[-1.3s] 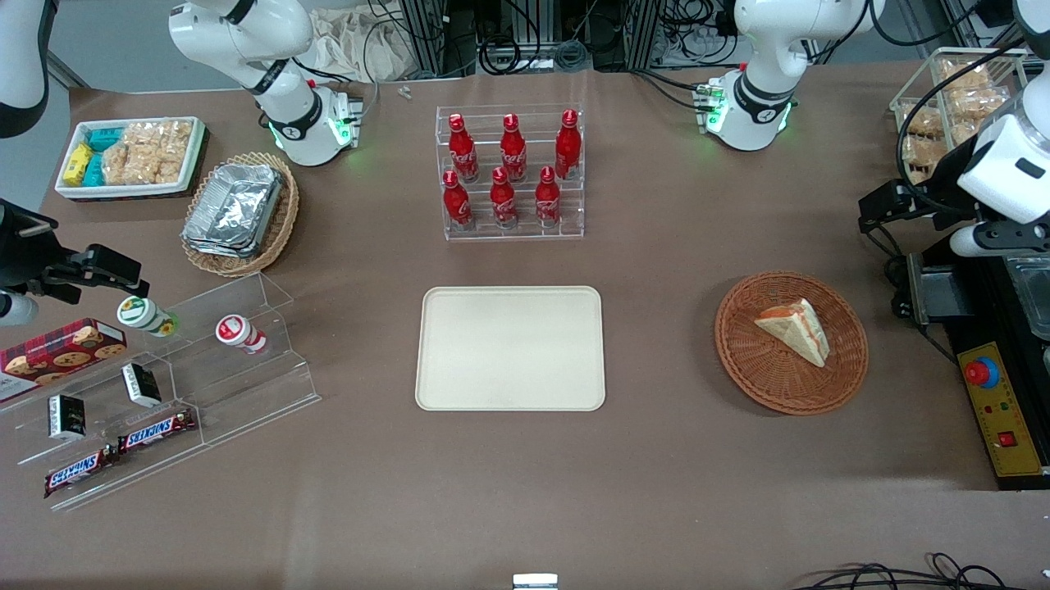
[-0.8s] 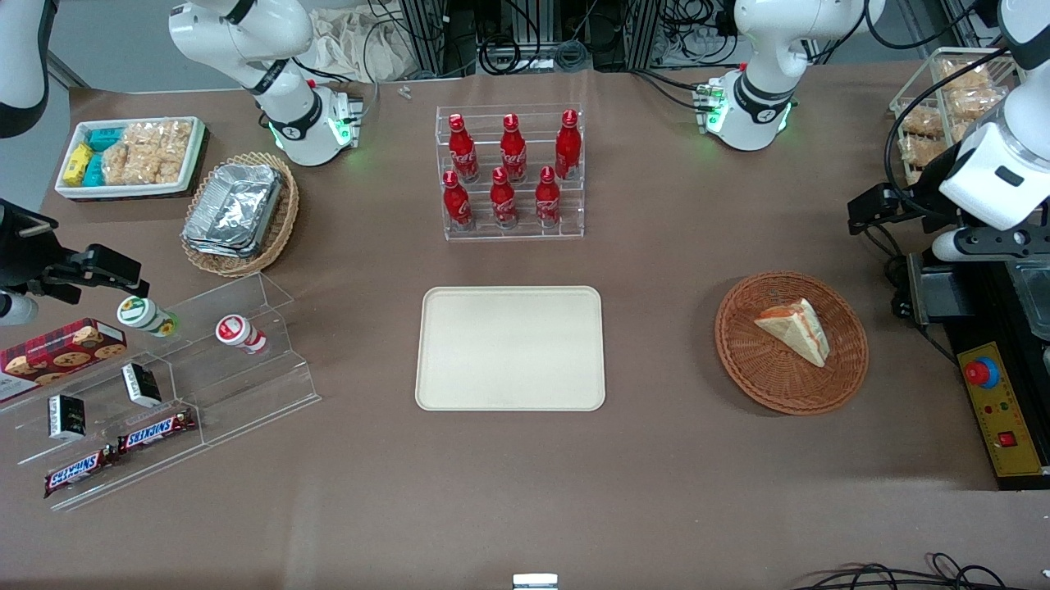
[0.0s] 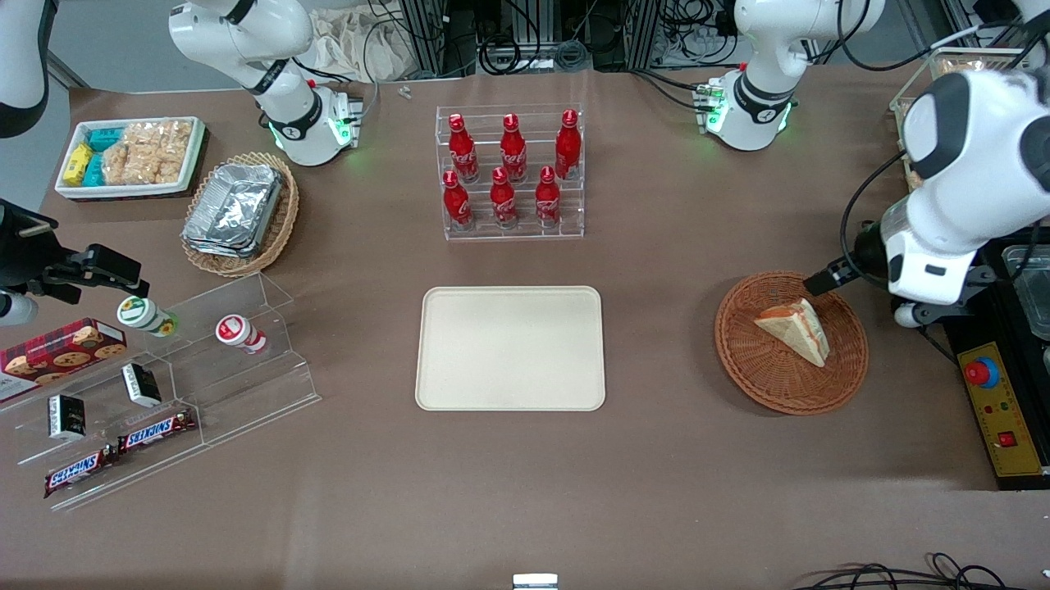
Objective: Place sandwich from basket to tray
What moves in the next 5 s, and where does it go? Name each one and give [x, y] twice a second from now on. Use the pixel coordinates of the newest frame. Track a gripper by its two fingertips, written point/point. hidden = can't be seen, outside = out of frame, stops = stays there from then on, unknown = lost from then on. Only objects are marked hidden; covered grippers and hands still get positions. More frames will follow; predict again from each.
triangular sandwich: [796, 329] [796, 329] [796, 329] [797, 326] [774, 316] [647, 320] [584, 338] stops
gripper: [813, 295]/[856, 268] [801, 323]/[830, 289] [789, 338]/[812, 304] [787, 335]/[799, 317] [775, 304]/[784, 297] [620, 302]/[631, 301] [580, 322]/[590, 322] [569, 333]/[596, 335] [582, 344]/[632, 341] [684, 315]/[743, 313] [824, 240]/[889, 241]

